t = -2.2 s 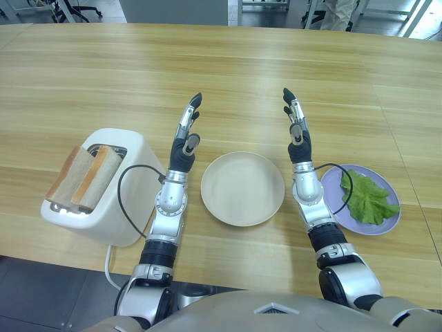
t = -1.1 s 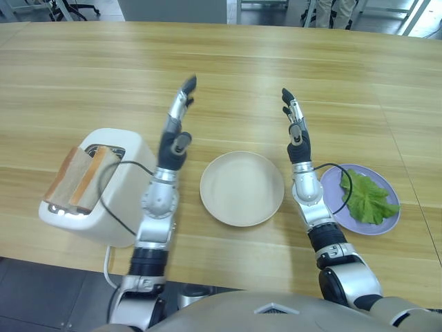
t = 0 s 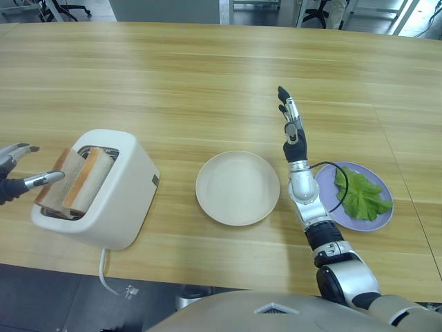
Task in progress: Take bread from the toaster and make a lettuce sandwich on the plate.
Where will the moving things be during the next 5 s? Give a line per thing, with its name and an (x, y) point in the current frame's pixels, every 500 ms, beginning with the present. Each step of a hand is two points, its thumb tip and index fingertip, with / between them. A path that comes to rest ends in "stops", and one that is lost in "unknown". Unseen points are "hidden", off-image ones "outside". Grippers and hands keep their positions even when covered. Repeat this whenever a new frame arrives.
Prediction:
slice of white bread: (70, 183) (70, 183) (70, 183) (71, 182) (68, 168) (46, 102) (122, 71) (196, 101) (219, 143) (243, 185) (243, 187)
left robot hand: (64, 175)/(39, 149) (82, 172)/(58, 146) (80, 176)/(63, 153) (79, 172)/(70, 153) (75, 159)/(63, 141) (40, 92)/(23, 75) (113, 56)/(96, 40) (194, 85)/(183, 71) (225, 126)/(221, 115) (256, 168)/(258, 160) (252, 163)/(258, 152)
right robot hand: (290, 125)/(280, 86) (290, 126)/(279, 87) (290, 127)/(279, 88) (290, 127)/(279, 88) (290, 127)/(279, 88) (292, 127)/(281, 87) (357, 112)/(362, 58) (403, 100)/(418, 34) (407, 97)/(424, 26) (411, 93)/(430, 17) (388, 139)/(403, 77)

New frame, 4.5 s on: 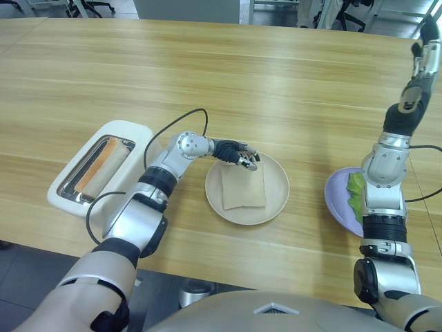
green lettuce leaf: (365, 196) (366, 197) (367, 197) (371, 194) (378, 188) (383, 188) (385, 189) (385, 189) (386, 189) (388, 189) (389, 187)
purple plate: (358, 198) (359, 199) (361, 200) (365, 196) (375, 189) (381, 188) (381, 188) (381, 188) (381, 188) (382, 188) (386, 188)
left robot hand: (256, 168)/(258, 160) (252, 163)/(258, 152) (248, 158)/(257, 143) (246, 154)/(257, 137) (246, 151)/(257, 133) (246, 148)/(257, 130) (245, 147)/(256, 129) (245, 147)/(255, 129) stops
right robot hand: (411, 93)/(430, 17) (388, 139)/(403, 77) (366, 185)/(376, 138) (356, 208)/(363, 179) (364, 201)/(366, 187) (367, 198)/(365, 184) (365, 190)/(364, 174) (367, 194)/(376, 172) (371, 203)/(388, 172) (374, 201)/(387, 176) (388, 196)/(388, 181)

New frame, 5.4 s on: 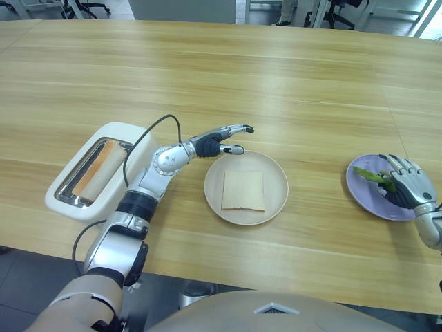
slice of white bread: (101, 178) (101, 178) (101, 178) (101, 178) (101, 178) (101, 178) (101, 178) (101, 178) (95, 170) (80, 129) (129, 104)
green lettuce leaf: (380, 181) (318, 157) (268, 153) (246, 171) (242, 176) stops
purple plate: (385, 187) (385, 187) (384, 184) (380, 181) stops
left robot hand: (244, 150)/(253, 131) (236, 142)/(249, 116) (224, 141)/(240, 107) (212, 145)/(229, 107) (199, 140)/(211, 94) (173, 131)/(171, 66) (114, 160)/(95, 123) (108, 177)/(89, 153) (94, 165)/(81, 147) (70, 119)/(51, 104) (116, 93)/(96, 82)
right robot hand: (381, 188)/(380, 173) (323, 162)/(319, 148) (275, 155)/(269, 144) (252, 180)/(240, 160) (249, 199)/(229, 160) (254, 203)/(228, 157) (258, 200)/(235, 151) (257, 199)/(236, 150) (256, 200)/(235, 150) (258, 194)/(239, 143) (298, 154)/(308, 93)

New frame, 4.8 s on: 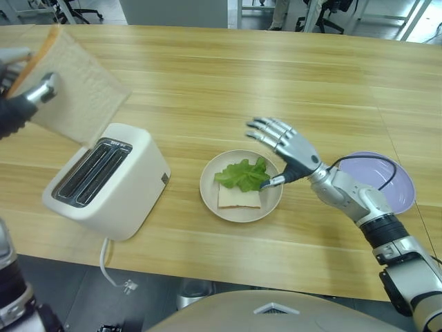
slice of white bread: (70, 87) (218, 130) (233, 178) (243, 180) (247, 178) (250, 178) (253, 181) (253, 180) (251, 180) (249, 179) (247, 178)
green lettuce leaf: (242, 176) (242, 176) (247, 176) (249, 176) (250, 176) (252, 177) (253, 177) (252, 176) (251, 175) (249, 175) (248, 174)
purple plate: (377, 181) (377, 181) (385, 188) stops
left robot hand: (54, 79)/(29, 66) (210, 114)/(196, 106) (234, 162)/(232, 153) (246, 164)/(244, 155) (251, 163)/(248, 154) (253, 151)/(254, 141) (251, 150)/(255, 142) (219, 220)/(223, 214) (203, 259)/(208, 255) (212, 251)/(217, 248) (221, 243)/(227, 242)
right robot hand: (261, 186)/(247, 133) (352, 107)/(400, 32) (331, 118)/(369, 45) (323, 123)/(358, 52) (318, 126)/(350, 58) (315, 129)/(344, 62) (308, 141)/(331, 81) (289, 185)/(293, 160) (275, 217)/(267, 213) (269, 229)/(261, 226) (262, 241)/(255, 239)

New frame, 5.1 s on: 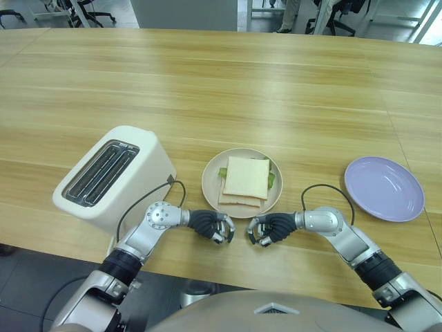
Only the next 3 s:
slice of white bread: (241, 187) (240, 165) (242, 142) (247, 136) stops
slice of white bread: (247, 178) (246, 157) (247, 136) (253, 128) (250, 129) stops
green lettuce leaf: (247, 174) (247, 154) (248, 134) (254, 127) stops
beige plate: (242, 183) (242, 161) (243, 138) (249, 130) (246, 131) stops
purple plate: (385, 188) (373, 183) (369, 177) (380, 183) (375, 180) stops
left robot hand: (222, 241)/(229, 241) (229, 205)/(232, 203) (236, 182)/(238, 178) (247, 179)/(237, 172) (211, 174)/(247, 115) (178, 160)/(224, 83) (171, 147)/(204, 75)
right robot hand: (261, 243)/(253, 242) (253, 210)/(248, 205) (250, 180)/(247, 174) (235, 179)/(247, 170) (291, 147)/(256, 102) (328, 109)/(297, 62) (329, 108)/(298, 59)

